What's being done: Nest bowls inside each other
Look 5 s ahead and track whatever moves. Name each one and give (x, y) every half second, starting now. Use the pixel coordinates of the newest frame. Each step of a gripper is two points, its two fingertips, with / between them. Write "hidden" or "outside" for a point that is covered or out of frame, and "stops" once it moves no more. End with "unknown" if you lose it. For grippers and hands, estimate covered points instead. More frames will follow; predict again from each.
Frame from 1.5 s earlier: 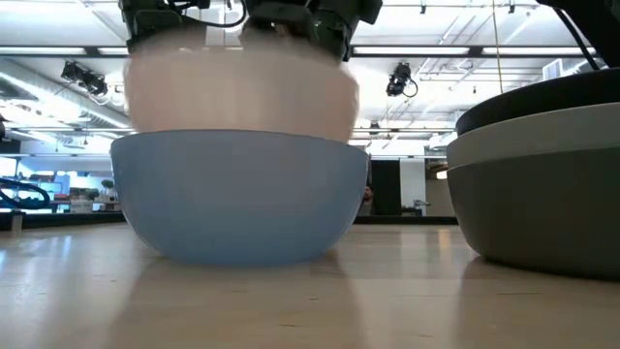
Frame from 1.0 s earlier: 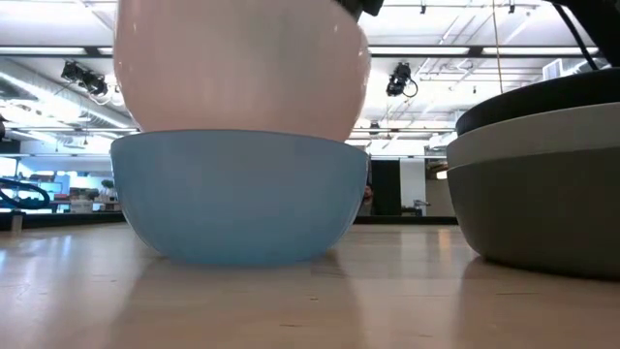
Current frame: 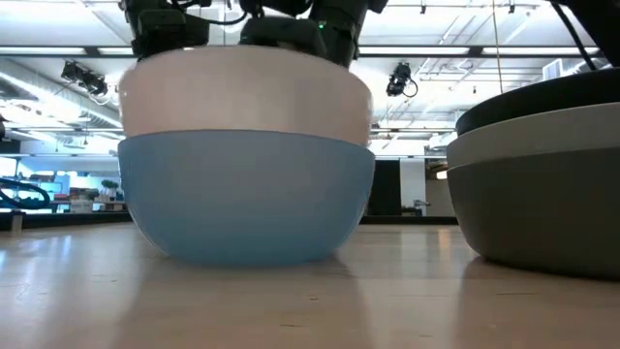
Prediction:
pink bowl: (245, 124) (247, 131) (249, 138) (251, 144) (255, 168) (257, 181) (258, 181) (258, 181) (258, 179) (260, 175) (261, 171)
blue bowl: (246, 197) (248, 197) (249, 198) (251, 199) (255, 200) (257, 201) stops
right gripper: (290, 124)/(295, 126) (290, 128)/(295, 130) (290, 132)/(295, 134) (290, 136)/(295, 138) (291, 150)/(302, 153) (289, 154)/(312, 158) (283, 144)/(311, 149) (280, 132)/(295, 134) (281, 126)/(293, 126) (285, 132)/(301, 135) (290, 138)/(309, 143)

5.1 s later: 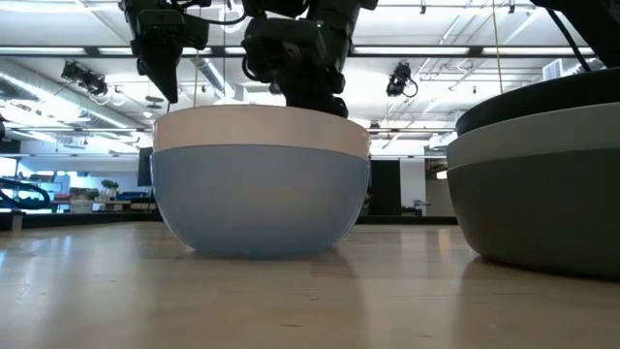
grey bowl with light rim: (577, 191) (577, 191) (577, 191) (577, 191) (577, 191) (577, 191) (577, 191) (579, 192) (587, 195) (594, 199) (584, 202)
plain black bowl: (581, 155) (581, 155) (581, 155) (581, 155) (581, 155) (583, 155) (583, 155) (585, 156) (591, 161) (598, 166) (587, 170)
left gripper: (171, 103)/(176, 102) (175, 102)/(180, 101) (178, 102)/(184, 100) (181, 101)/(187, 100) (183, 101)/(190, 99) (182, 101)/(189, 99) stops
right gripper: (291, 139)/(311, 144) outside outside outside outside outside outside outside outside (616, 141)/(618, 141) (603, 148)/(618, 148)

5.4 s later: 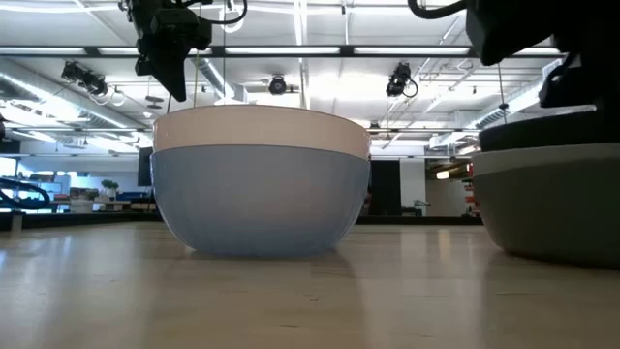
pink bowl: (262, 170) (262, 170) (262, 170) (262, 170) (262, 170) (262, 170) (280, 166) (338, 171) (369, 175) stops
blue bowl: (261, 202) (261, 202) (261, 202) (261, 202) (261, 202) (261, 202) (280, 202) (338, 204) (369, 205) stops
grey bowl with light rim: (573, 204) (522, 173) (471, 143) (409, 86) (338, 66) (311, 65) (307, 89) (345, 116) (369, 139) (370, 168) (372, 166)
plain black bowl: (574, 173) (524, 146) (474, 119) (415, 68) (346, 51) (319, 47) (315, 67) (348, 91) (370, 116) (371, 146) (374, 144)
left gripper: (179, 102)/(185, 101) (173, 105)/(178, 104) (166, 108)/(172, 107) (164, 113)/(170, 112) (166, 117)/(172, 116) (174, 128)/(179, 127) (182, 140)/(187, 139) (186, 144)/(191, 143) (189, 144)/(194, 143) (192, 142)/(198, 142) (193, 142)/(199, 141)
right gripper: (590, 155)/(617, 155) (527, 130)/(544, 131) (464, 105)/(471, 108) (399, 39)/(397, 41) (331, 13)/(325, 15) (309, 3)/(303, 4) (305, 35)/(299, 38) (343, 75)/(342, 79) (365, 89)/(369, 93) (359, 93)/(365, 97) (356, 45)/(361, 50)

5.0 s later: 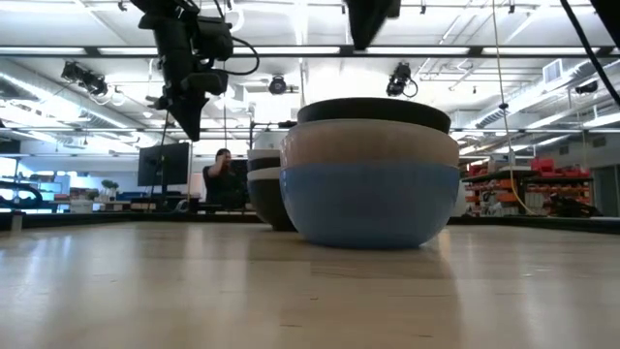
black bowl with white rim: (298, 181) (298, 181) (298, 181) (298, 181) (299, 181) (299, 180) (300, 179) (301, 176) (303, 168) (310, 133) (320, 67)
left gripper: (193, 142)/(199, 141) (195, 141)/(202, 140) (198, 140)/(204, 139) (199, 140)/(204, 139) (199, 140)/(205, 139) (199, 140)/(205, 139) (200, 140)/(205, 139) (200, 140)/(206, 139) (201, 140)/(207, 139) (205, 139)/(211, 137) (212, 136)/(217, 135)
right gripper: (356, 45)/(361, 50) (338, 66)/(346, 72) (330, 107)/(341, 113) (321, 143)/(336, 148) (319, 156)/(332, 159) (319, 164)/(329, 166) (318, 167)/(325, 169) (317, 164)/(323, 166) (316, 155)/(321, 157) (321, 122)/(326, 124) (334, 61)/(339, 62)

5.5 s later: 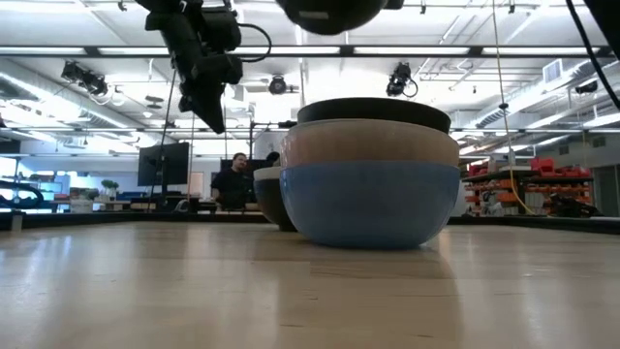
black bowl with white rim: (331, 0) (376, 36) (386, 60) (373, 86) (366, 111) stops
left gripper: (218, 134)/(224, 132) (212, 135)/(218, 133) (211, 136)/(217, 134) (212, 135)/(218, 133) (213, 135)/(219, 133) (221, 149)/(227, 147) (234, 162)/(241, 161) (251, 169)/(259, 167) (268, 175)/(277, 173) (270, 180)/(286, 178) (270, 184)/(288, 181)
right gripper: (347, 0)/(352, 0) (381, 29)/(387, 30) (388, 57)/(394, 59) (380, 89)/(386, 91) (374, 114)/(387, 117) (381, 104)/(400, 109) (394, 83)/(412, 88) (409, 52)/(422, 55) (424, 22)/(432, 22) stops

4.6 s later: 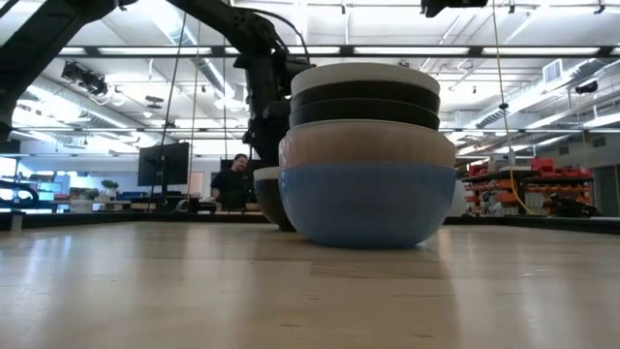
pink bowl: (367, 172) (367, 172) (367, 172) (367, 172) (367, 172) (367, 172) (367, 172) (367, 172) (364, 171) (357, 171) (322, 171)
blue bowl: (367, 205) (367, 205) (367, 205) (367, 205) (367, 205) (367, 205) (367, 205) (367, 205) (364, 205) (357, 205) (321, 205)
plain black bowl: (364, 144) (364, 144) (364, 144) (364, 144) (364, 144) (364, 144) (364, 144) (364, 144) (362, 144) (357, 144) (325, 144)
black bowl with white rim: (365, 112) (365, 112) (365, 112) (365, 112) (365, 112) (365, 112) (365, 112) (365, 112) (364, 112) (359, 112) (327, 111)
black bowl with white rim: (304, 199) (307, 199) (306, 197) (292, 194) (274, 182) (285, 112) (288, 48) (289, 24) (288, 7) (282, 2) (279, 0)
left gripper: (270, 180)/(288, 178) (270, 185)/(288, 182) (274, 184)/(284, 182) (273, 178)/(277, 177) (265, 164)/(269, 163) (276, 101)/(280, 100) (282, 41)/(286, 40) (284, 17)/(288, 16) (285, 3)/(289, 2) outside outside
right gripper: (426, 17)/(433, 17) (425, 19)/(432, 19) (425, 20)/(432, 20) (425, 22)/(432, 22) (423, 28)/(431, 28) (449, 61)/(456, 66) (484, 86)/(493, 89) (469, 120)/(477, 123) (456, 148)/(463, 150) (446, 168)/(453, 170) (409, 178)/(417, 182)

